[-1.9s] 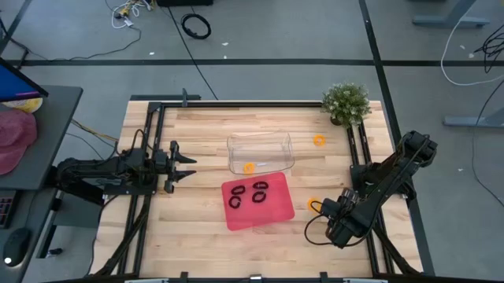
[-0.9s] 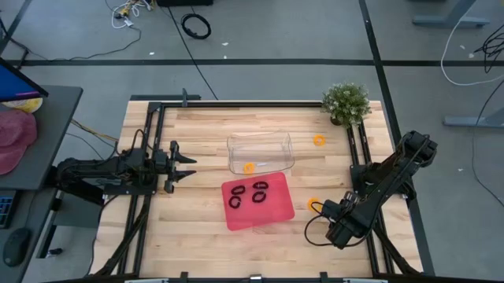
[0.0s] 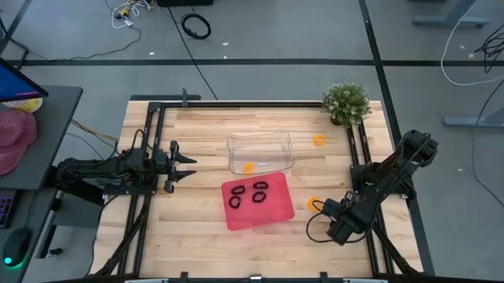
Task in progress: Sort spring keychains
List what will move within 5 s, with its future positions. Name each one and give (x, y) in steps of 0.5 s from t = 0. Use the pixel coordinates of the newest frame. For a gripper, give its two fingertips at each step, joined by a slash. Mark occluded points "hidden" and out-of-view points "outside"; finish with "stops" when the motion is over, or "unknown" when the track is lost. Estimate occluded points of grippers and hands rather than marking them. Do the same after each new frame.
orange spring keychain: hidden hidden hidden hidden hidden hidden hidden hidden (322, 222) (302, 212) (288, 199)
robot's right gripper: (335, 222)/(340, 211) (335, 220)/(340, 209) (334, 221)/(340, 210) (336, 217)/(337, 217) (336, 217)/(337, 217) (336, 218)/(336, 217) (336, 215)/(336, 215) (331, 215)/(331, 215) (316, 217)/(316, 217) (297, 210)/(297, 209) (284, 197)/(284, 197)

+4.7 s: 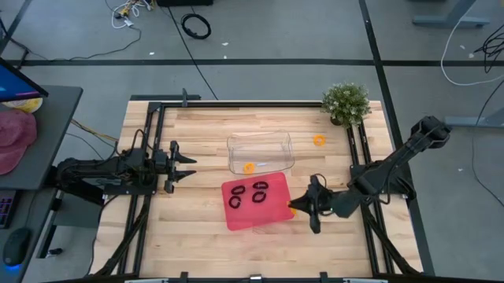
orange spring keychain: (292, 208) (286, 194) (279, 179) (273, 168) (265, 166) (260, 160) (257, 151) (258, 142) stops
robot's right gripper: (289, 205)/(289, 205) (281, 194)/(281, 194) (276, 174)/(276, 174) (269, 165)/(269, 165) (261, 162)/(261, 162) (255, 156)/(255, 156) (254, 145)/(255, 145) (255, 139)/(255, 139) (256, 133)/(256, 133) stops

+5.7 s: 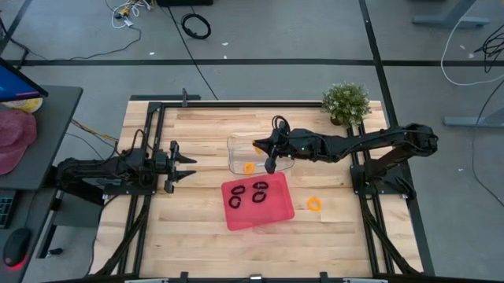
orange spring keychain: (257, 148) (256, 153) (255, 159) stops
robot's right gripper: (254, 142)/(254, 142) (254, 143)/(254, 142) (252, 147)/(256, 137) (251, 149)/(257, 135) (251, 149)/(257, 136) (254, 151)/(259, 137) (260, 153)/(264, 137) (269, 150)/(274, 135) (286, 149)/(290, 133) (299, 146)/(305, 130) (309, 146)/(315, 130)

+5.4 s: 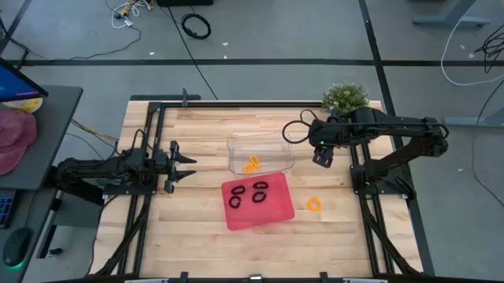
robot's right gripper: (317, 147)/(323, 132) (319, 147)/(326, 132) (319, 143)/(327, 129) (320, 141)/(327, 127) (321, 142)/(328, 128) (325, 147)/(333, 133) (326, 148)/(333, 135) (323, 150)/(329, 137) (322, 151)/(328, 137) (322, 151)/(328, 137) (322, 161)/(328, 147)

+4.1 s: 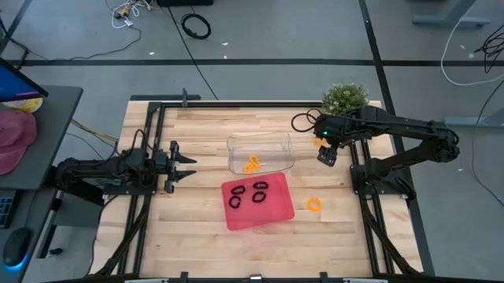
robot's right gripper: (322, 151)/(328, 137) (321, 152)/(327, 138) (323, 161)/(328, 148) (322, 164)/(327, 150) (321, 171)/(326, 157) (323, 179)/(326, 165) (325, 187)/(328, 171) (328, 193)/(330, 177) (330, 198)/(332, 182) (332, 200)/(332, 184) (330, 202)/(330, 185)

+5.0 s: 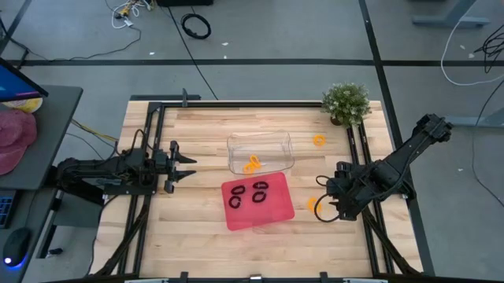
robot's right gripper: (330, 202)/(330, 185) (330, 207)/(329, 191) (326, 212)/(324, 197) (323, 215)/(320, 199) (322, 214)/(320, 198) (322, 212)/(321, 196) stops

